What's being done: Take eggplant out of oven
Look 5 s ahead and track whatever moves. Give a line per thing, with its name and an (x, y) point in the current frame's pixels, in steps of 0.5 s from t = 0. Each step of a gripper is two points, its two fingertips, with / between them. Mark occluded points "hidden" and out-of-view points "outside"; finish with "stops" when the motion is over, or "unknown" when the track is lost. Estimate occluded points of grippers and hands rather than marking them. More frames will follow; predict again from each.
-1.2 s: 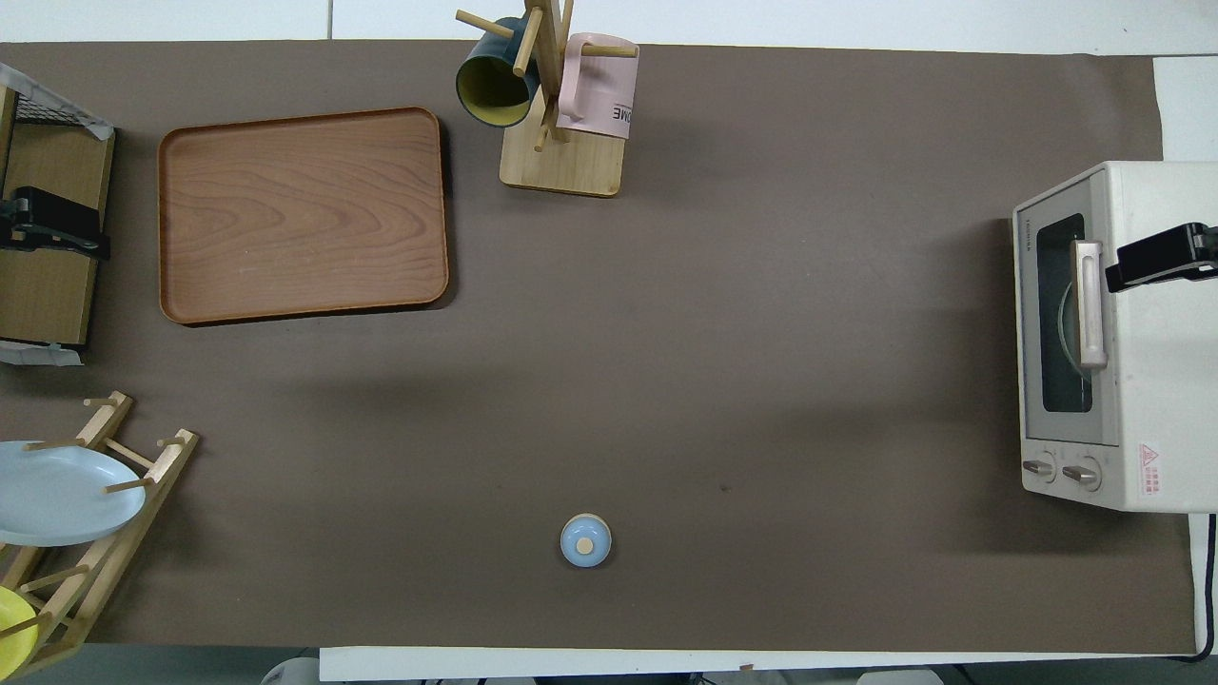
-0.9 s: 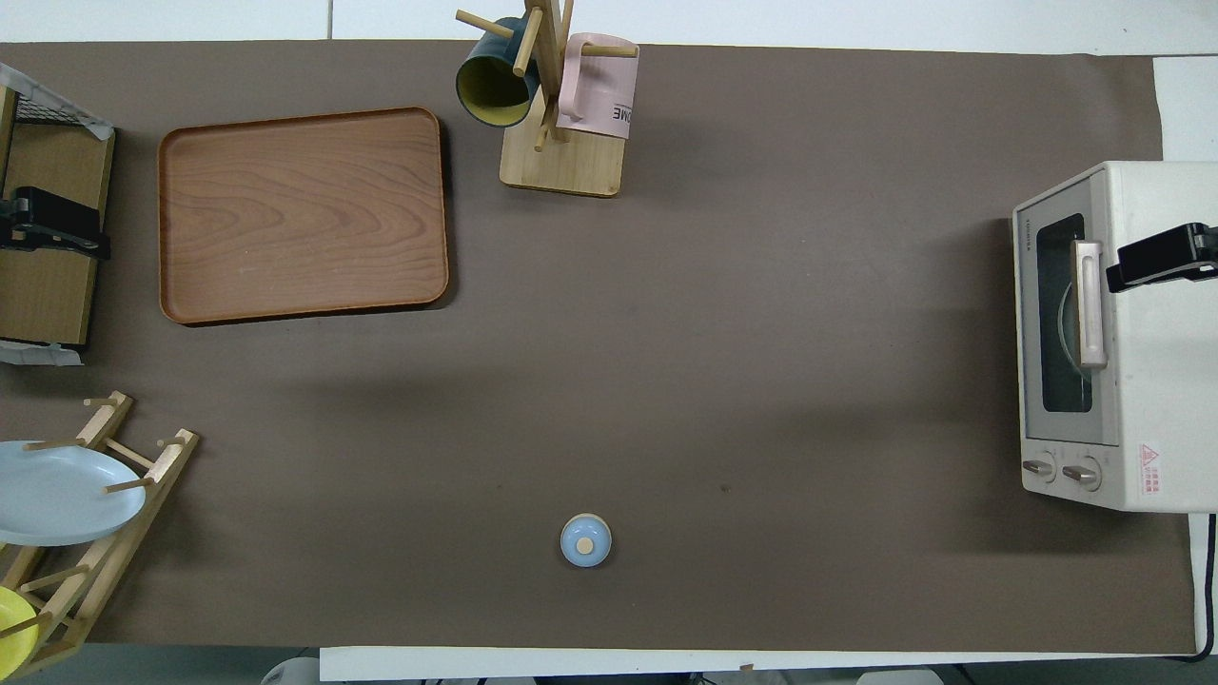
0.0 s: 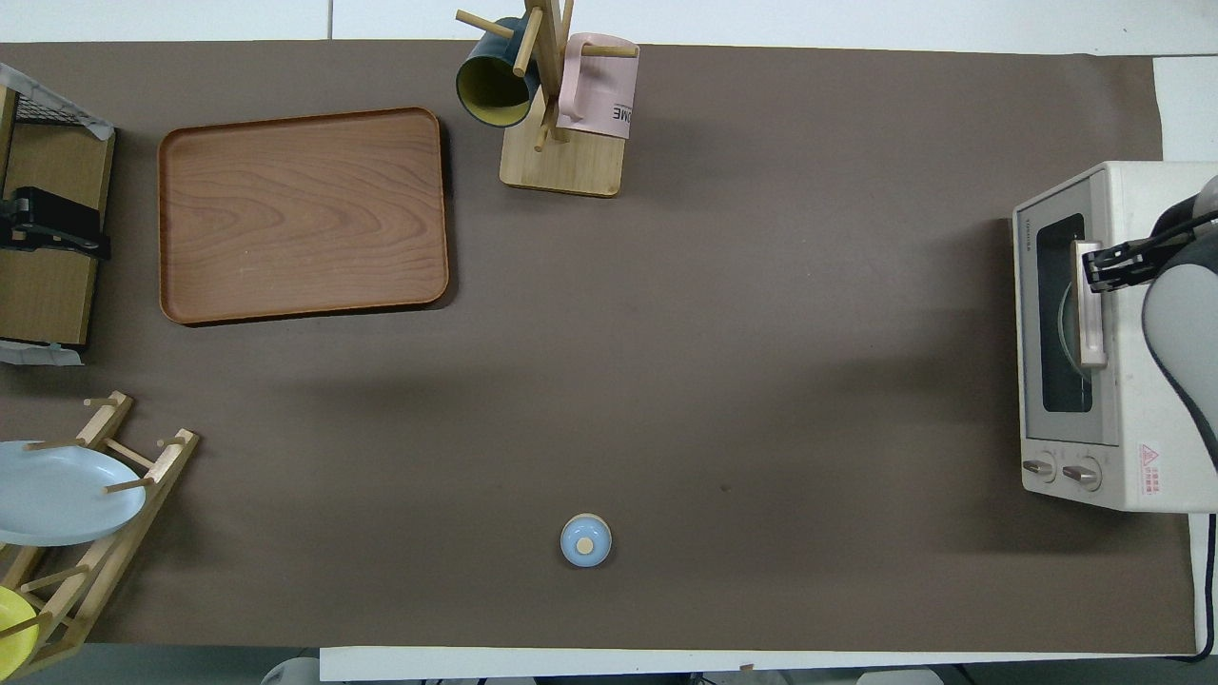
oven door with glass window: (1066, 310) (1066, 310) (992, 315) (959, 323) stops
light green plate: (1100, 327) (1100, 327) hidden (1052, 333) (1052, 333) hidden hidden (714, 330) (600, 344) (588, 346) (584, 343)
dark purple eggplant: hidden hidden hidden (1075, 342) hidden hidden hidden (731, 327) (615, 338) (601, 339) (591, 342)
robot's left gripper: (95, 246)/outside (95, 246)/outside (95, 246)/outside (95, 246)/outside (95, 246)/outside (95, 246)/outside (95, 246)/outside (94, 246)/outside (147, 256)/(57, 271) (487, 257)/(422, 279) (608, 272)/(559, 289)
robot's right gripper: (1110, 280)/(1090, 283) (1086, 283)/(1085, 283) (938, 277)/(937, 277) (874, 274)/(869, 275) (963, 282)/(920, 280) (994, 306)/(953, 305) (943, 294)/(940, 295) (628, 309)/(626, 309) (532, 323)/(507, 315) (756, 250)/(722, 244) (851, 305)/(850, 305)

